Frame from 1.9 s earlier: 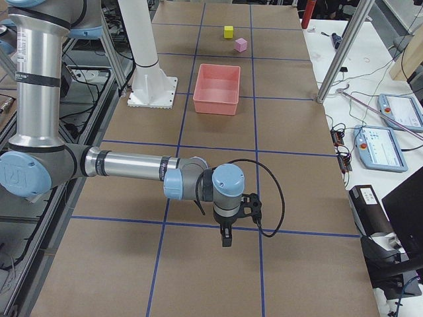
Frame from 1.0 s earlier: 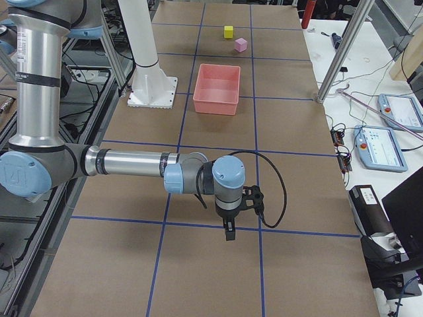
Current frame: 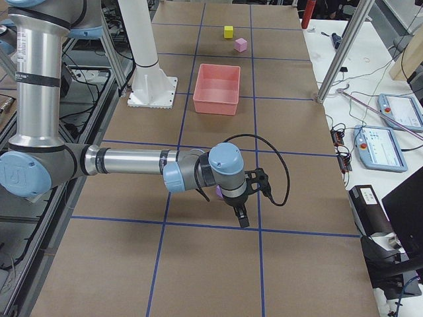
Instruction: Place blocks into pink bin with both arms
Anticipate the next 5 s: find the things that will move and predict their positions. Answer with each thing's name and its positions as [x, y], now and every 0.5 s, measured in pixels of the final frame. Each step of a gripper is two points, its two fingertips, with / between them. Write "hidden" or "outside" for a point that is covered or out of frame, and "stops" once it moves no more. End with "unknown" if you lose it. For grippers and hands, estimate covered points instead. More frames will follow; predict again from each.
yellow block: [229, 32] [229, 32] [229, 32] [229, 32] [229, 32] [229, 31] [232, 30] [235, 28] [231, 36] [219, 53] [210, 70]
robot's left gripper: outside [241, 9]/[238, 14] [236, 23]/[235, 29] [234, 26]/[232, 32] [231, 28]/[229, 34] [229, 31]/[227, 37] [230, 32]/[228, 35] [234, 28]/[232, 31] [235, 35]/[233, 38] [218, 56]/[216, 60] [209, 68]/[207, 74]
robot's right gripper: [237, 201]/[244, 224] [235, 202]/[243, 225] [235, 203]/[242, 225] [235, 203]/[242, 226] [235, 204]/[242, 227] [235, 205]/[242, 227] [235, 204]/[242, 227] [236, 203]/[243, 226] [239, 193]/[243, 216] [241, 178]/[243, 200] [241, 166]/[241, 187]

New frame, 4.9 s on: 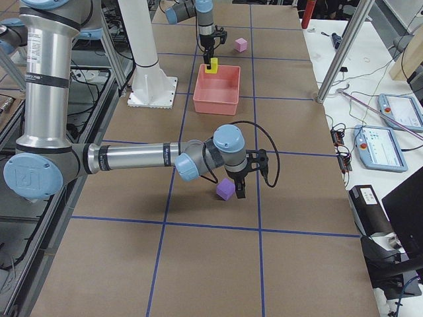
yellow block: [211, 65] [208, 79] [206, 89] stops
orange block: hidden hidden [197, 166] [197, 166] [197, 167] [197, 167] [197, 166] [199, 160] [207, 136] [216, 112] [224, 89]
robot's left gripper: [210, 67]/[208, 73] [215, 54]/[210, 62] [235, 35]/[230, 43] [238, 32]/[232, 40] [238, 32]/[232, 40] [238, 32]/[232, 40] [238, 32]/[232, 40] [241, 29]/[235, 37] [246, 23]/[239, 30] [250, 27]/[242, 33] [252, 32]/[244, 38]
robot's right gripper: [241, 170]/[243, 191] [234, 158]/[232, 177] [224, 149]/[218, 167] [213, 153]/[206, 168] [207, 154]/[199, 169] [204, 160]/[196, 174] [203, 162]/[195, 176] [204, 158]/[200, 167] [214, 140]/[211, 150] [226, 115]/[223, 124] [229, 86]/[226, 94]

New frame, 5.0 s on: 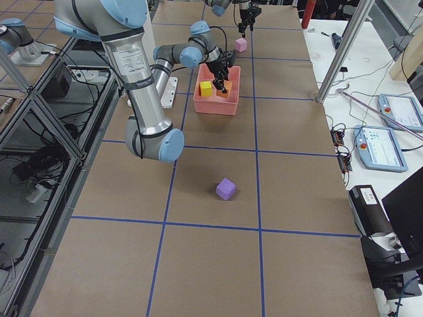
pink block: [241, 45] [241, 45] [241, 45] [241, 45] [241, 45] [241, 45] [241, 45] hidden hidden [223, 56] [221, 66]
robot's left gripper: [252, 32]/[244, 38] [252, 32]/[245, 38] [252, 33]/[244, 39] [249, 36]/[242, 42] [245, 39]/[237, 44] [243, 42]/[235, 47] [241, 45]/[235, 50] [241, 47]/[236, 50] [239, 42]/[235, 45] [225, 54]/[221, 57] [222, 59]/[217, 64]
robot's right gripper: [229, 87]/[226, 95] [228, 71]/[225, 82] [228, 67]/[226, 78] [233, 69]/[232, 80] [235, 69]/[234, 80] [234, 71]/[234, 83] [242, 76]/[244, 88] [255, 94]/[260, 107] [255, 123]/[262, 138] [240, 148]/[249, 163] [235, 163]/[246, 178]

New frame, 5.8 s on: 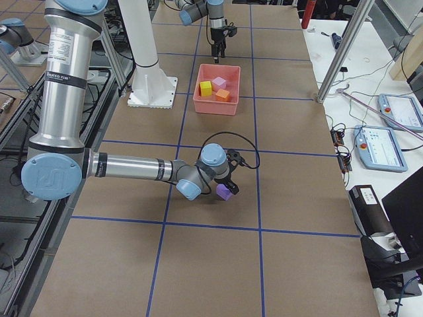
purple block: [225, 189] [225, 189] [226, 188] [230, 180] [233, 169] [226, 139] [220, 108] [213, 80] [211, 86] [209, 92] [208, 97]
robot's left gripper: [223, 59]/[217, 64] [224, 59]/[218, 64] [226, 57]/[220, 63] [240, 44]/[233, 49] [251, 25]/[243, 30] [257, 9]/[250, 15] outside/[251, 3] outside outside outside outside
robot's right gripper: [220, 178]/[234, 191] [216, 184]/[230, 196] [218, 185]/[229, 195] [226, 177]/[233, 186] [234, 146]/[237, 157] [236, 105]/[236, 115] [227, 76]/[225, 85] [213, 75]/[211, 84] [215, 76]/[212, 87] [232, 76]/[232, 88] [258, 97]/[262, 110]

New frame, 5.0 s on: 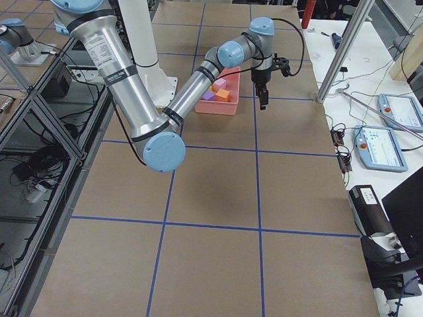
robot's right gripper: [258, 96]/[262, 109] [273, 130]/[280, 146] [263, 179]/[270, 200] [233, 215]/[233, 240] [236, 212]/[235, 238] [235, 212]/[234, 237] [233, 219]/[233, 244] stops

